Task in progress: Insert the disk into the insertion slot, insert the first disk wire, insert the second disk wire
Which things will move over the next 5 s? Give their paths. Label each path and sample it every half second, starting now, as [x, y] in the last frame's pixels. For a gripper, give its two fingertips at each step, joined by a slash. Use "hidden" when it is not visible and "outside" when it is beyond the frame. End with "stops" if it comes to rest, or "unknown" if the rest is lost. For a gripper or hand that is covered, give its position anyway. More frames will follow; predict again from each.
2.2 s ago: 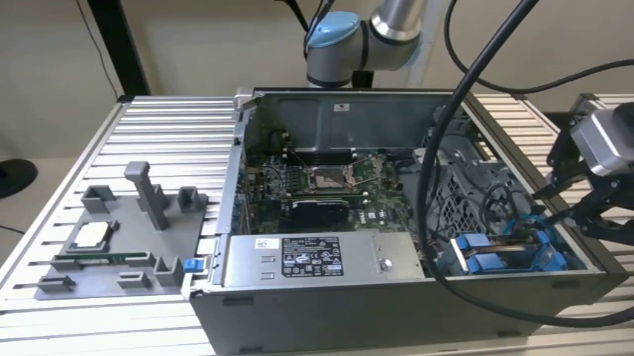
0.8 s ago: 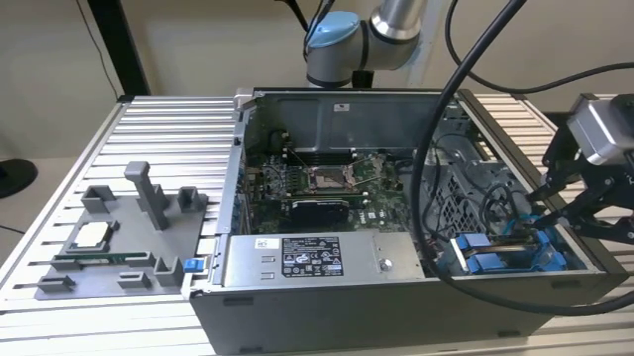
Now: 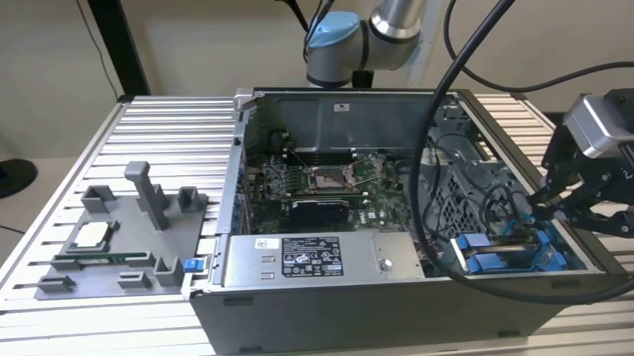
gripper: [540, 207]/[540, 207] [539, 205]/[539, 205] [539, 205]/[539, 205] [542, 200]/[542, 200] [542, 193]/[542, 193] [532, 192]/[532, 192] [513, 192]/[513, 192] [499, 196]/[499, 196] [496, 200]/[496, 200] [495, 206]/[495, 206] [495, 207]/[495, 207]

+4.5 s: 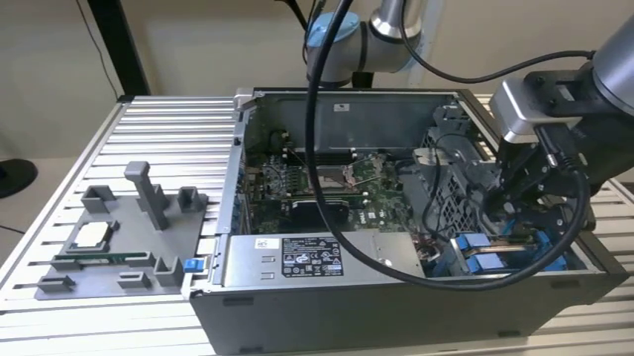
gripper: [495, 206]/[495, 206] [495, 207]/[495, 207] [495, 208]/[495, 208] [496, 211]/[496, 211] [496, 214]/[496, 214] [496, 214]/[496, 214] [496, 214]/[496, 214] [496, 215]/[496, 215] [498, 219]/[498, 219] [503, 225]/[503, 225] [513, 227]/[513, 227]

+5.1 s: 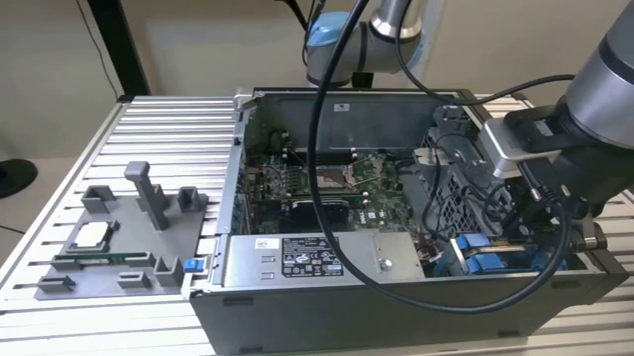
gripper: [514, 227]/[514, 227] [514, 228]/[514, 228] [516, 228]/[516, 228] [514, 225]/[514, 225] [513, 226]/[513, 226] [512, 229]/[512, 229] [513, 230]/[513, 230] [513, 231]/[513, 231] [512, 230]/[512, 230] [511, 231]/[511, 231] [499, 197]/[534, 260]

